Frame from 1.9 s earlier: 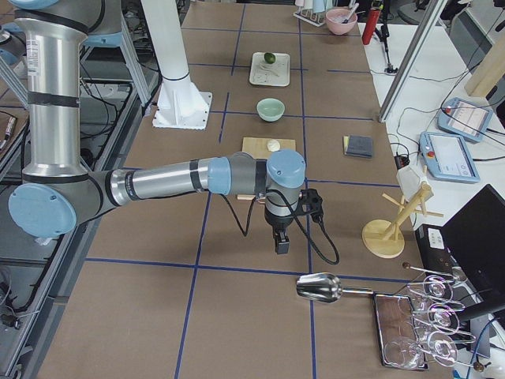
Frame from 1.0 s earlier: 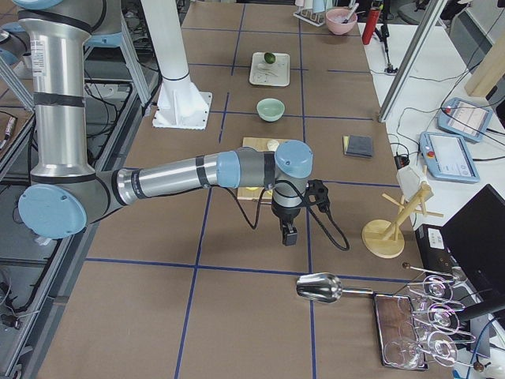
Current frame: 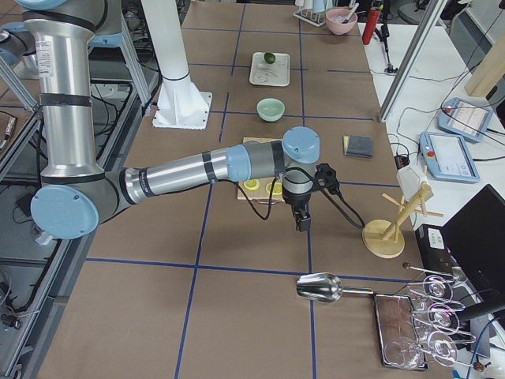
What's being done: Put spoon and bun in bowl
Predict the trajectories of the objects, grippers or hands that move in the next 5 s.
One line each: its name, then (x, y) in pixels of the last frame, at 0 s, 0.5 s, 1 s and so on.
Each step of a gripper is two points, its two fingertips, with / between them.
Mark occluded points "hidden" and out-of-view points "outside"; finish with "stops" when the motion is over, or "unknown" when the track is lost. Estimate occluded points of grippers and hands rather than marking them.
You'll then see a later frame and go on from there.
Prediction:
white spoon: (267, 70) (267, 70) (267, 70) (267, 70) (267, 70) (267, 70) (268, 71) (272, 86) (274, 94) (275, 98) (275, 102)
right gripper: (304, 231)/(302, 227) (305, 227)/(303, 224) (306, 223)/(304, 220) (306, 223)/(304, 221) (306, 223)/(304, 221) (306, 223)/(304, 221) (306, 224)/(304, 221) (306, 224)/(303, 221) (306, 216)/(304, 213) (308, 202)/(305, 200) (310, 187)/(306, 186)
left gripper: outside outside (277, 57)/(287, 50) (273, 63)/(281, 58) (269, 69)/(275, 66) (268, 72)/(271, 71) (271, 74)/(273, 72) (276, 87)/(279, 85) (279, 90)/(281, 87) (280, 85)/(282, 82) (281, 80)/(283, 77)

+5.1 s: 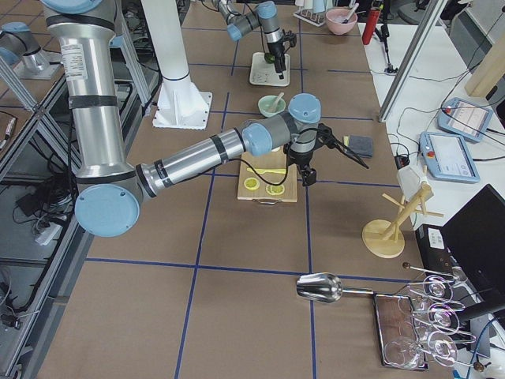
white bun: (273, 145) (273, 145) (273, 145) (273, 145) (273, 144) (273, 143) (273, 131) (271, 120) (268, 109) stops
right gripper: (310, 185)/(306, 184) (300, 171)/(297, 169) (290, 157)/(287, 155) (280, 143)/(278, 140) (278, 142)/(276, 139) (277, 142)/(274, 139) (277, 129)/(274, 126) (275, 115)/(273, 112) (274, 101)/(271, 99) (301, 120)/(299, 117) (314, 149)/(312, 146)

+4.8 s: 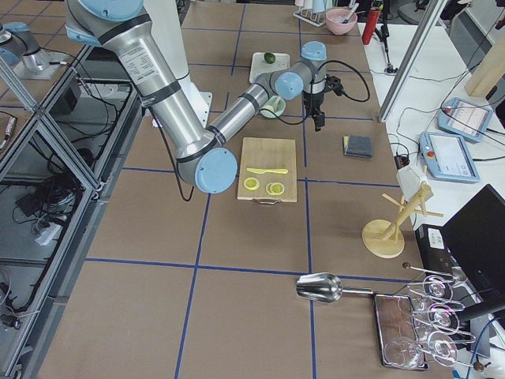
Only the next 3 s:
right gripper: (319, 131)/(317, 128) (304, 181)/(303, 178) (290, 231)/(290, 227) (279, 268)/(279, 264) stops

